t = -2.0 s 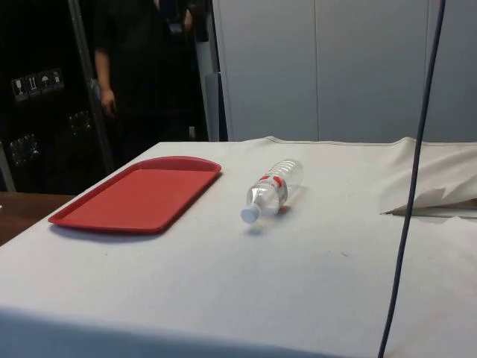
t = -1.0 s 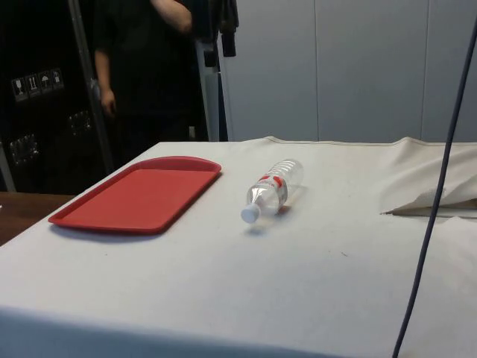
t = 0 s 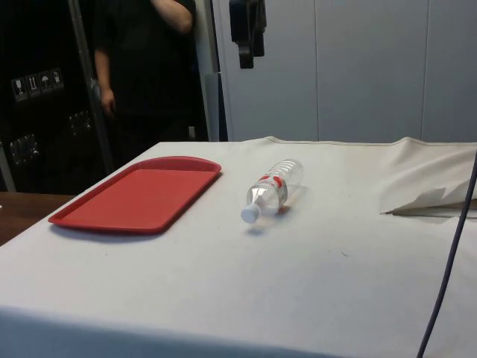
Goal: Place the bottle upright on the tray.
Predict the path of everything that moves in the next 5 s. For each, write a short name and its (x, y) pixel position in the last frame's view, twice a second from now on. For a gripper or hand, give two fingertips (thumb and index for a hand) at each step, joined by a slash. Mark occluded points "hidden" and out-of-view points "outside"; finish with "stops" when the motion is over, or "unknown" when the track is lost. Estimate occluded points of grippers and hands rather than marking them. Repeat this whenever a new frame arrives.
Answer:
black two-finger gripper: (247, 67)/(259, 55) (257, 73)/(265, 61) (263, 81)/(266, 68) (265, 91)/(266, 77) (266, 102)/(266, 88) (266, 113)/(265, 98) (269, 122)/(265, 105) (272, 122)/(263, 105) (277, 126)/(264, 110) (282, 131)/(265, 115) (287, 134)/(265, 119)
human hand on the left: (115, 111)/(111, 117) (115, 111)/(111, 117) (117, 76)/(116, 81) (121, 1)/(126, 3) outside outside outside outside outside outside outside

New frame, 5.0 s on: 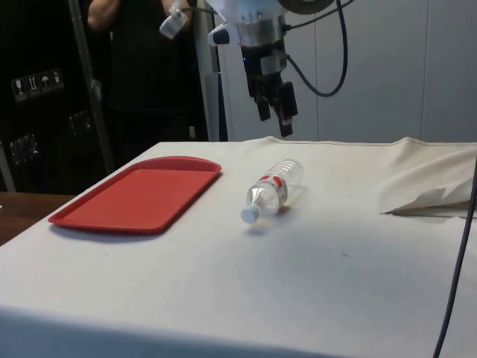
black two-finger gripper: (287, 134)/(265, 119) (291, 139)/(267, 123) (294, 142)/(266, 127) (292, 146)/(262, 131) (292, 151)/(260, 136) (292, 156)/(260, 141) (293, 162)/(259, 147) (292, 170)/(257, 155) (291, 177)/(255, 162) (290, 181)/(254, 166) (289, 185)/(252, 170)

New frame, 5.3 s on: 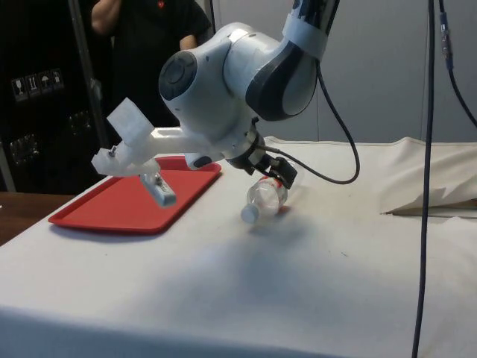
clear plastic water bottle: (274, 188) (274, 188) (274, 188) (274, 188) (274, 185) (270, 179) (263, 169) (254, 157) (246, 145) (238, 135) (228, 125)
black two-finger gripper: (288, 187)/(251, 173) (290, 189)/(252, 175) (292, 192)/(254, 179) (292, 196)/(255, 182) (286, 195)/(260, 183) (278, 188)/(258, 178) (272, 178)/(252, 168) (264, 166)/(244, 155) (256, 153)/(236, 143) (250, 142)/(230, 133) (239, 132)/(221, 123)

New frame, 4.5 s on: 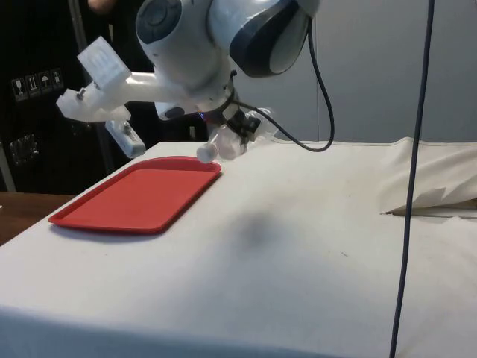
clear plastic water bottle: (238, 135) (228, 125) (218, 119) (207, 114) (200, 112) (193, 112) (186, 112) (180, 111) (171, 110) (164, 110) (156, 109)
black two-finger gripper: (250, 142)/(230, 133) (239, 132)/(221, 123) (228, 126)/(211, 117) (217, 120)/(202, 112) (209, 119)/(196, 110) (202, 119)/(190, 109) (193, 119)/(184, 108) (184, 118)/(178, 107) (174, 117)/(171, 107) (165, 117)/(165, 107) (155, 116)/(158, 105)

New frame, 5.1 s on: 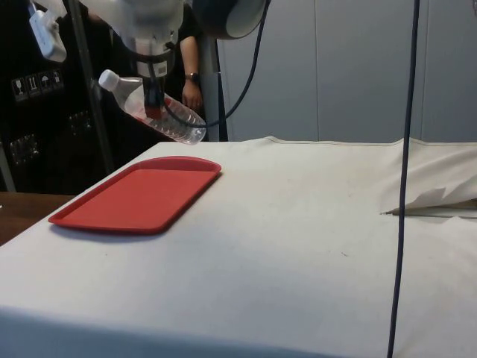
clear plastic water bottle: (154, 109) (148, 107) (143, 104) (145, 100) (147, 98) (146, 98) (144, 97) (141, 96) (139, 95) (141, 102) (141, 107)
black two-finger gripper: (154, 116)/(157, 105) (145, 115)/(151, 104) (139, 111)/(147, 101) (140, 108)/(149, 98) (141, 106)/(151, 96) (140, 105)/(151, 96) (137, 104)/(149, 95) (133, 102)/(146, 93) (131, 101)/(145, 92) (133, 107)/(147, 98) (133, 112)/(148, 102)

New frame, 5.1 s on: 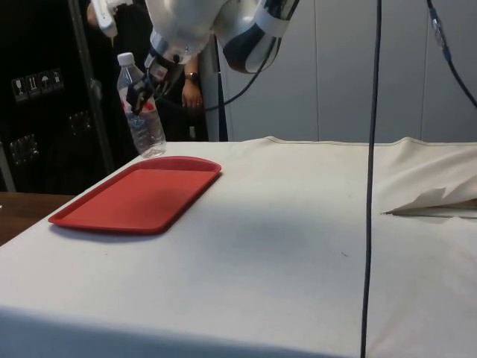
clear plastic water bottle: (141, 107) (137, 113) (127, 119) (121, 124) (117, 128) (117, 135) (119, 139) (118, 139) (117, 142) (116, 146) (116, 147)
black two-finger gripper: (133, 113)/(148, 103) (130, 117)/(144, 107) (119, 123)/(135, 113) (112, 128)/(128, 118) (108, 133)/(124, 122) (108, 139)/(124, 128) (110, 143)/(127, 132) (109, 144)/(125, 133) (107, 146)/(124, 135) (107, 150)/(123, 138) (107, 150)/(123, 139)

